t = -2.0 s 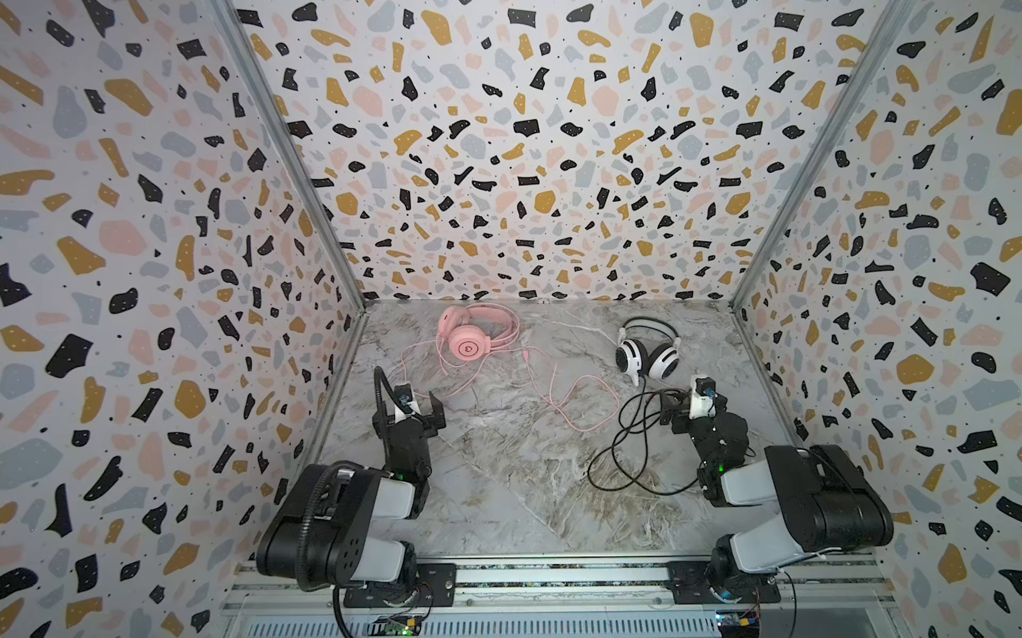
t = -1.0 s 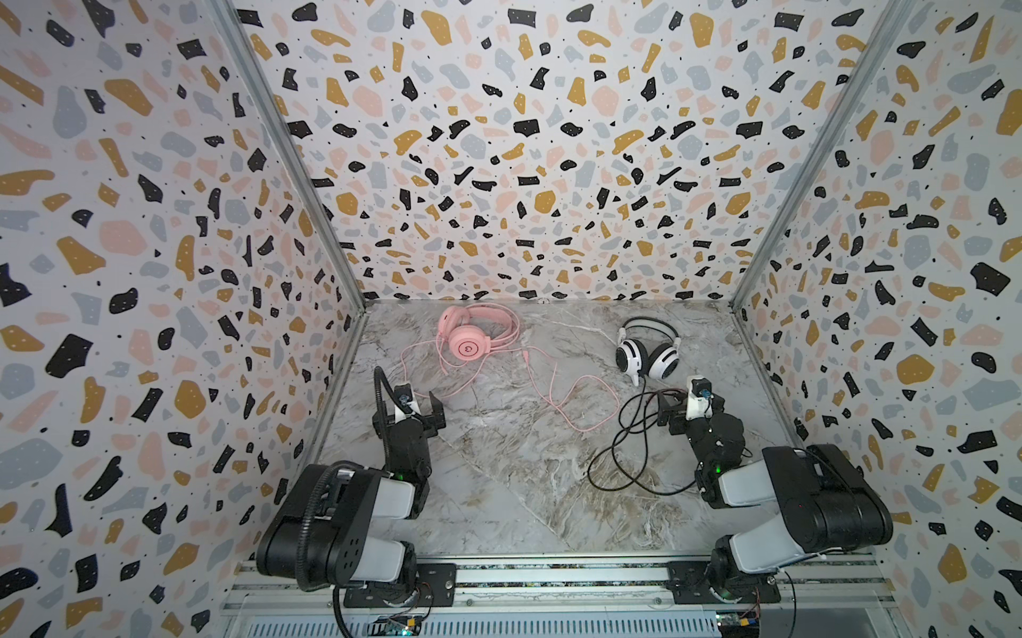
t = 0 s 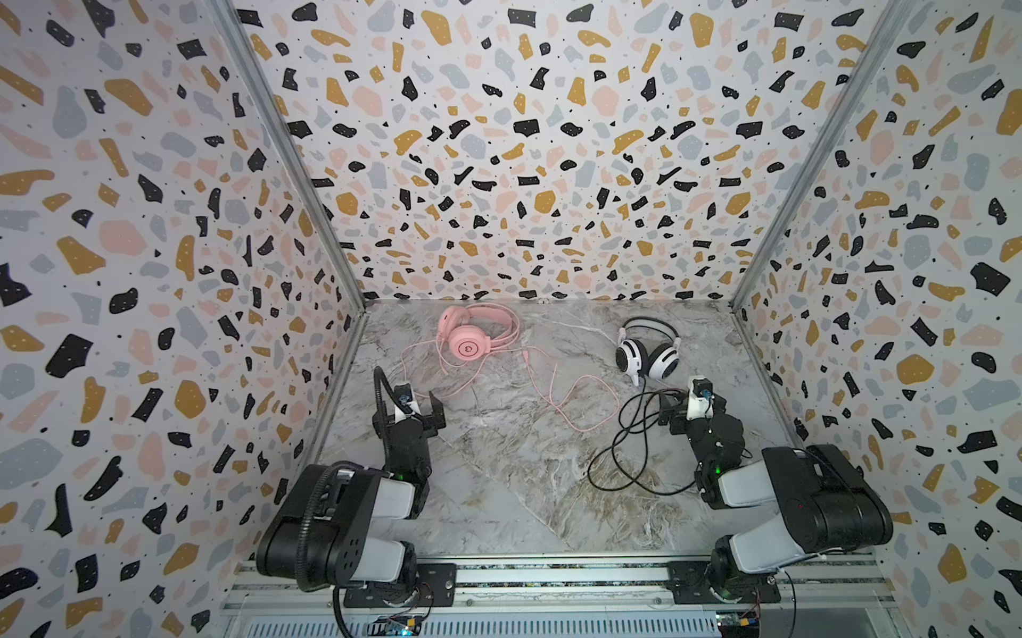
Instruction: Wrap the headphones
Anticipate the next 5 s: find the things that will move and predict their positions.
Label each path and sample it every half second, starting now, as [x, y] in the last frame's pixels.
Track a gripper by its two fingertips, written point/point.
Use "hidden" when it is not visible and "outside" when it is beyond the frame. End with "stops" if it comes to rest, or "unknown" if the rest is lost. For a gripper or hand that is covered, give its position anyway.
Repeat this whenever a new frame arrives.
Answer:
pink headphones with cable: [476, 333] [476, 333] [476, 333] [476, 333] [476, 334] [472, 339] [466, 359] [460, 378] [460, 384] [473, 389] [479, 396]
robot's left gripper: [386, 403]/[428, 395] [381, 388]/[425, 377] [393, 366]/[435, 355] [427, 325]/[464, 322] [433, 311]/[466, 312] [438, 327]/[449, 327] [435, 361]/[444, 359] [442, 397]/[464, 388] [410, 364]/[437, 354] [451, 395]/[477, 384] [433, 370]/[465, 363]
robot's right gripper: [660, 393]/[700, 389] [673, 375]/[715, 374] [583, 402]/[608, 392] [552, 425]/[578, 407] [551, 420]/[578, 402] [551, 419]/[579, 401] [551, 420]/[579, 402] [541, 430]/[565, 414] stops

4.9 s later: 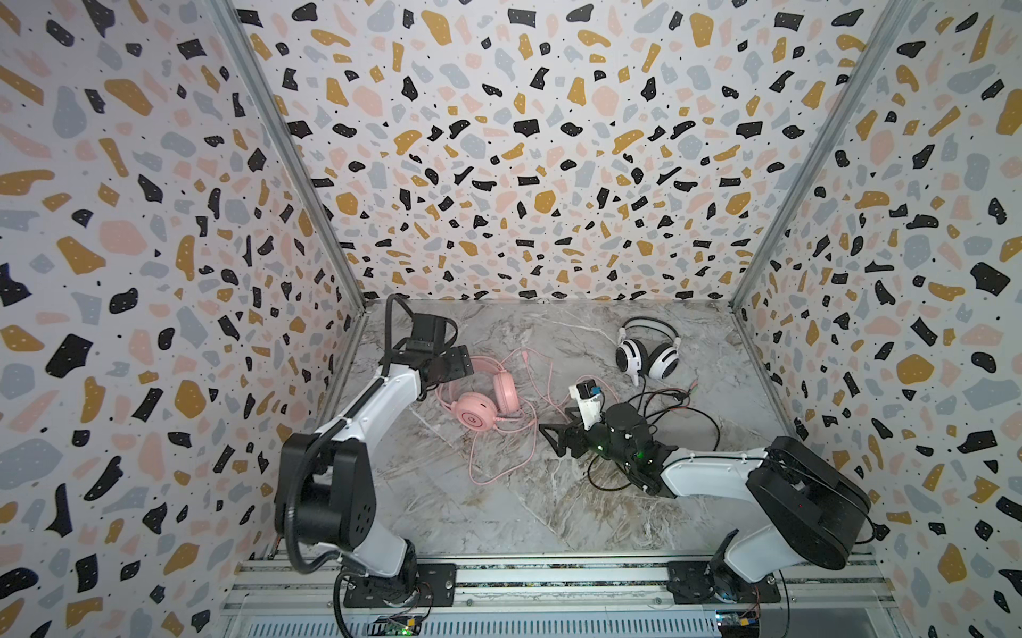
pink headphones with cable: [479, 396] [479, 396] [479, 391] [484, 383] [477, 399] [476, 400] [477, 400] [481, 406] [483, 406] [488, 401] [500, 375]
robot's left gripper: [432, 373]/[466, 364] [433, 382]/[465, 380] [445, 386]/[452, 384] [437, 366]/[441, 366] [431, 387]/[433, 387] [428, 386]/[430, 386] [427, 386]/[439, 385] [434, 390]/[459, 389] [435, 391]/[452, 390] [444, 395]/[446, 395] [457, 387]/[459, 387]
robot's right gripper: [540, 427]/[564, 412] [538, 425]/[563, 409] [539, 426]/[563, 410] [539, 426]/[564, 410] [511, 398]/[538, 382] [495, 411]/[525, 394] [511, 405]/[521, 399] [513, 398]/[524, 390] [514, 401]/[524, 391] [507, 395]/[528, 375] [578, 407]/[607, 388]

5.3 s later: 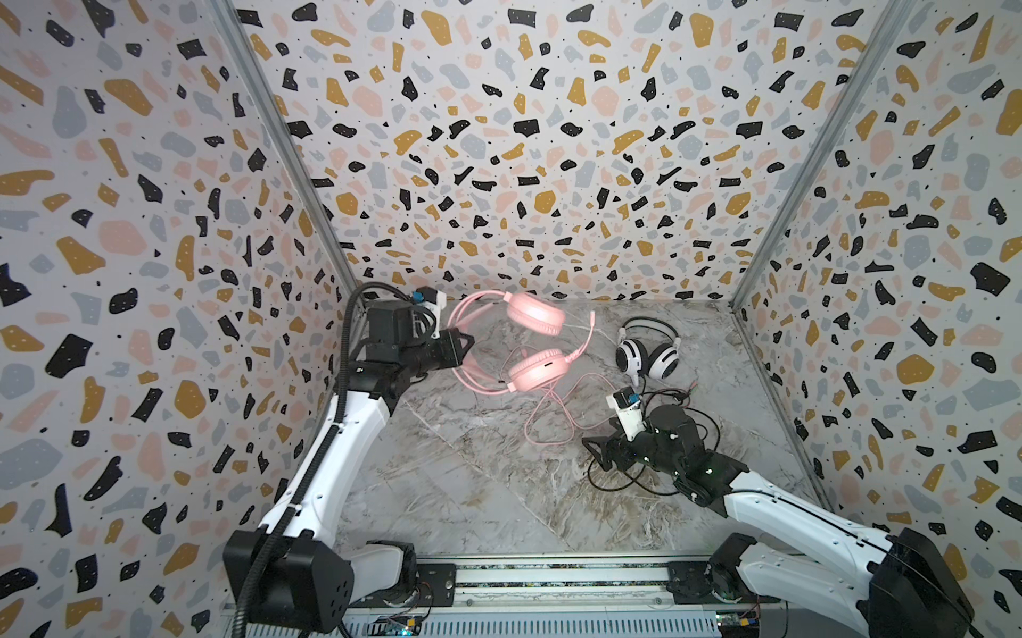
pink headphones with cable: [511, 343] [512, 307] [511, 300] [496, 298] [477, 300] [518, 346] [551, 394] [558, 419] [567, 431] [571, 420] [569, 384]
robot's left gripper: [471, 339]/[473, 338] [477, 304]/[479, 303] [479, 299]/[480, 298] [473, 295]/[475, 294] [432, 320]/[433, 319] [474, 345]/[476, 345] [501, 368]/[503, 369] [515, 387]/[517, 388] [529, 396]/[531, 397] [540, 378]/[542, 379] [539, 347]/[540, 348]
robot's right gripper: [583, 441]/[608, 422] [554, 421]/[575, 401] [549, 434]/[565, 410] [527, 435]/[528, 434] [540, 457]/[541, 456] [550, 398]/[551, 396] [616, 353]/[618, 352] [596, 357]/[598, 356] [575, 366]/[576, 364] [595, 381]/[615, 364] [593, 400]/[617, 376]

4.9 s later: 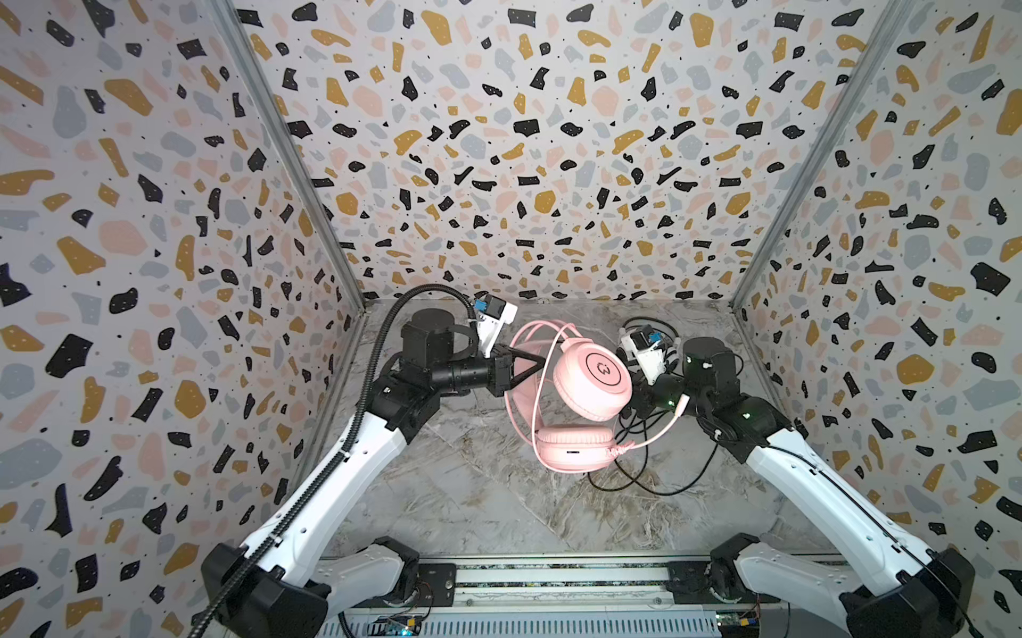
pink headphones with cable: [572, 399] [569, 366] [569, 354] [544, 330] [506, 297] [497, 292] [495, 288] [491, 286] [469, 280] [457, 291] [471, 327]
robot's left gripper: [542, 360]/[543, 360] [540, 337]/[542, 338] [539, 337]/[540, 338] [516, 320]/[518, 319] [469, 302]/[470, 301] [466, 298]/[467, 297] [467, 298]/[468, 297] [462, 297]/[464, 296] [436, 294]/[438, 293] [413, 310]/[415, 308] [408, 339]/[410, 338]
robot's right gripper: [595, 389]/[617, 368] [560, 422]/[578, 398] [512, 410]/[526, 389] [511, 405]/[511, 405] [534, 435]/[535, 435] [504, 439]/[522, 421] [473, 424]/[490, 406] [510, 434]/[510, 433] [548, 455]/[549, 453] [582, 459]/[583, 458] [585, 439]/[586, 437]

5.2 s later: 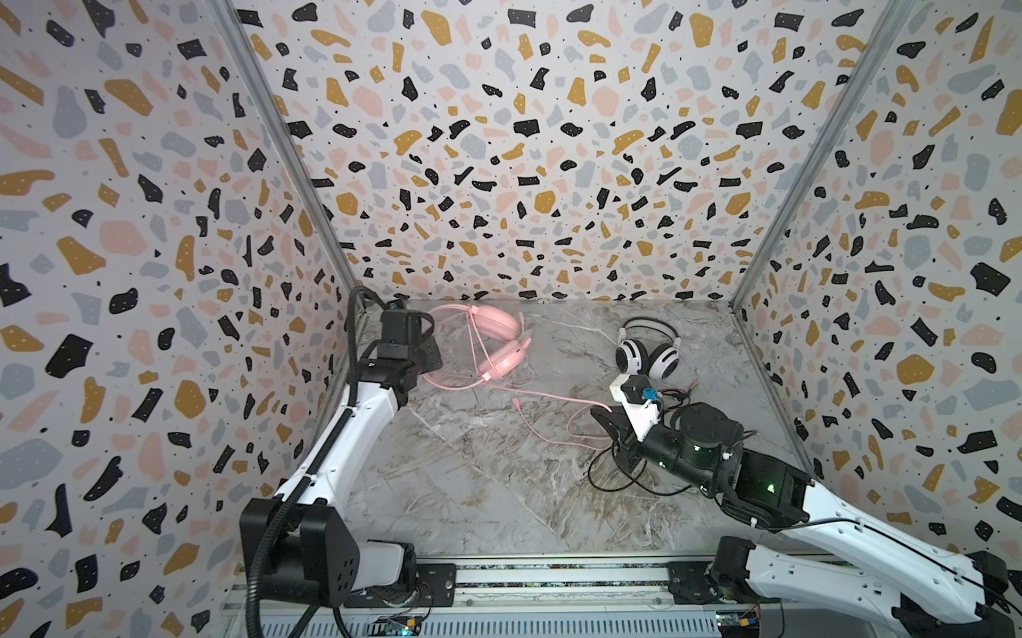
pink headphones with cable: [479, 345] [529, 397] [551, 426] [562, 439] [554, 424] [561, 410] [567, 394] [570, 388] [551, 354] [531, 321] [521, 321]
robot's left gripper: [419, 351]/[422, 350] [474, 372]/[477, 373] [509, 392]/[512, 394] [526, 399]/[528, 401] [517, 387]/[519, 388] [521, 372]/[523, 373] [525, 353]/[527, 354] [526, 350]/[528, 351] [529, 341]/[531, 342] [497, 317]/[500, 317] [452, 311]/[454, 310]
robot's right gripper: [591, 411]/[592, 410] [595, 342]/[596, 341] [587, 333]/[588, 332] [583, 371]/[584, 370] [584, 395]/[585, 394] [577, 406]/[583, 397] [572, 417]/[581, 401] [572, 428]/[587, 413] [536, 407]/[542, 400] [550, 420]/[550, 420] [532, 474]/[532, 474]

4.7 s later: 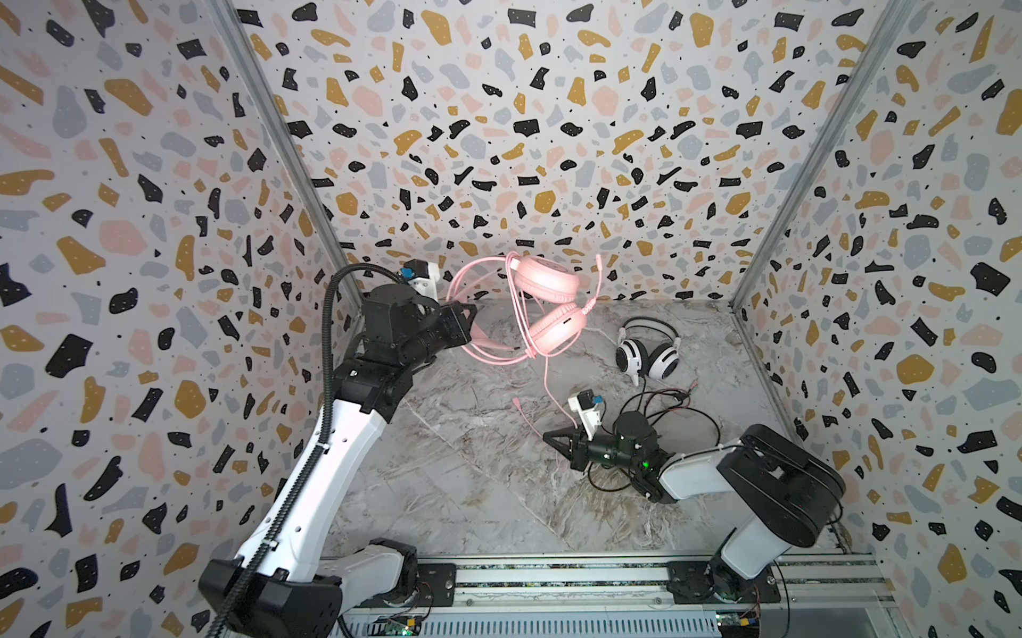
pink headphones with cable: [524, 308] [518, 330] [513, 352] [532, 382] [551, 411] [547, 437] [553, 459] [567, 450] [583, 421] [590, 397] [591, 389]
robot's left gripper: [472, 308]/[475, 307] [448, 315]/[451, 314] [439, 354]/[442, 353] [475, 368]/[478, 368] [511, 381]/[514, 382] [501, 389]/[503, 391] [522, 411]/[524, 413] [530, 388]/[531, 389] [543, 361]/[544, 363] [545, 351]/[547, 352] [541, 349]/[543, 349]
robot's right gripper: [543, 438]/[544, 437] [533, 480]/[533, 479] [555, 444]/[556, 443] [575, 382]/[576, 381] [586, 366]/[586, 365] [602, 348]/[606, 345] [601, 345]/[604, 342] [589, 373]/[591, 371] [562, 382]/[563, 381] [547, 392]/[548, 391] [544, 391]/[545, 391]

